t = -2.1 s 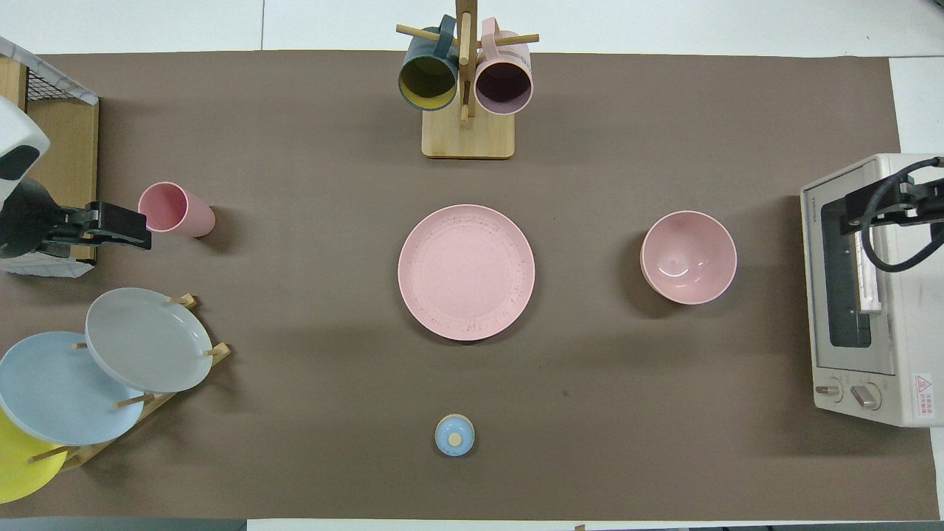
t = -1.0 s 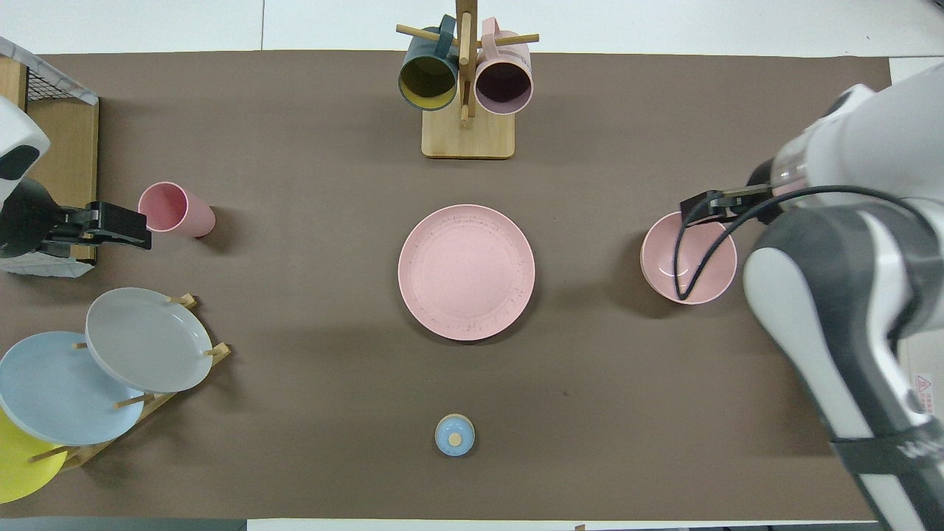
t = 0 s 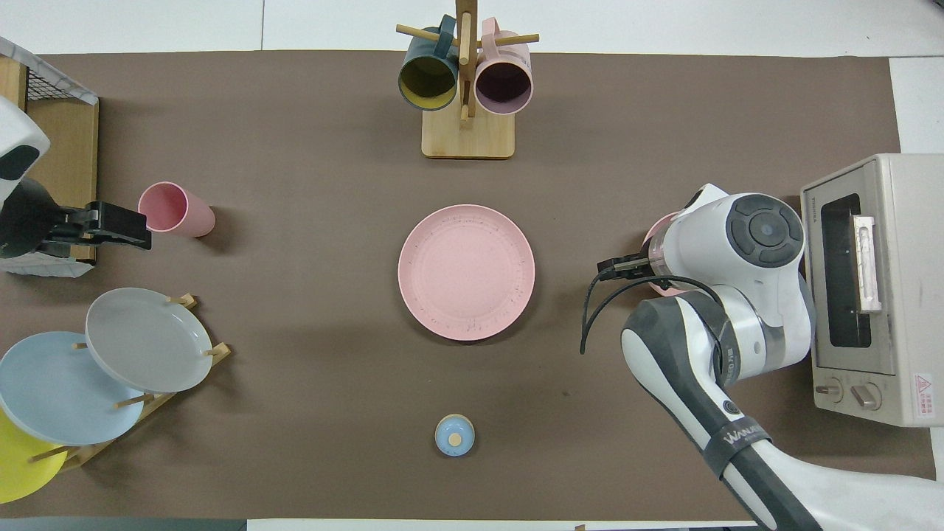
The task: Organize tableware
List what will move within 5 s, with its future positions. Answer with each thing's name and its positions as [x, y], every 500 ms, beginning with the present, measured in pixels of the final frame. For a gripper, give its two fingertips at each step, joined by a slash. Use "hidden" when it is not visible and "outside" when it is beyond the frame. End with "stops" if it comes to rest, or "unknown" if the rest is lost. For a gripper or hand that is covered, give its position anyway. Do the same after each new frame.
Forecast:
pink bowl: [689, 257] [689, 257] [685, 255] [640, 252] [496, 265] [466, 267] hidden hidden [466, 279] stops
pink plastic cup: [175, 209] [175, 209] [175, 209] [175, 209] [175, 209] [175, 209] [175, 209] [175, 209] [175, 209] [182, 202] [321, 234]
robot's left gripper: [141, 239]/[65, 246] [142, 239]/[65, 246] [142, 239]/[65, 246] [141, 229]/[65, 236] [187, 197]/[122, 204] [207, 195]/[150, 200] [214, 200]/[158, 203] [212, 208]/[179, 209] [191, 204]/[188, 204] [191, 188]/[188, 189] [356, 214]/[353, 215]
robot's right gripper: [661, 263]/[609, 270] [654, 268]/[621, 274] [641, 268]/[638, 269] [576, 259]/[573, 260] [412, 276]/[409, 277] [427, 268]/[424, 269] [431, 275]/[418, 275] [472, 238]/[414, 237] [717, 200]/[637, 205] [848, 245]/[767, 239] [890, 255]/[814, 259]

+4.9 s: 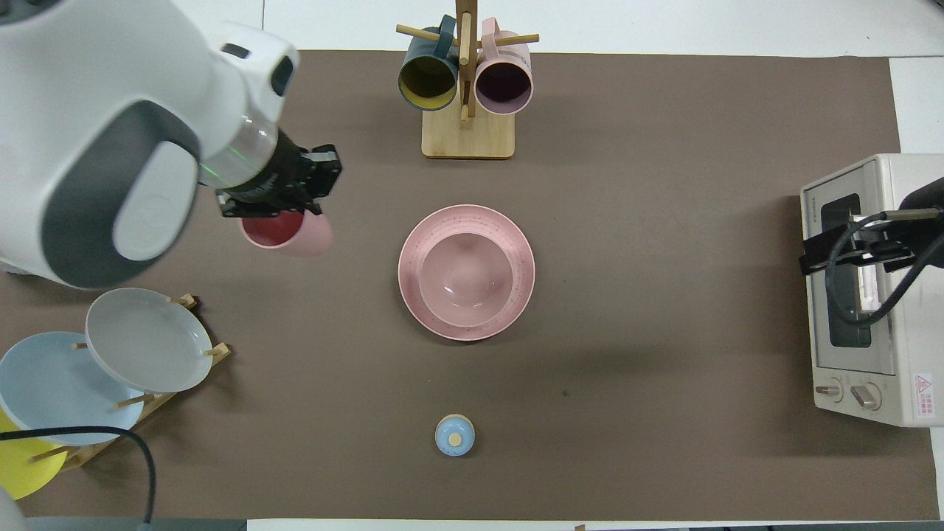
pink plastic cup: [286, 226] [445, 264] hidden hidden hidden hidden hidden [466, 276] stops
robot's left gripper: [310, 204]/[307, 206] [469, 250]/[466, 252] [473, 255]/[470, 257] [479, 256]/[477, 257] [484, 259]/[482, 260] [487, 257]/[477, 263] [494, 233]/[445, 262] [359, 194]/[293, 226] [161, 213]/[82, 229] [155, 262]/[78, 270] [133, 269]/[50, 278]
robot's right gripper: [881, 262]/[804, 265] [888, 253]/[811, 258] [889, 253]/[812, 257] [899, 251]/[822, 254] [896, 251]/[819, 255] [906, 255]/[828, 258] stops

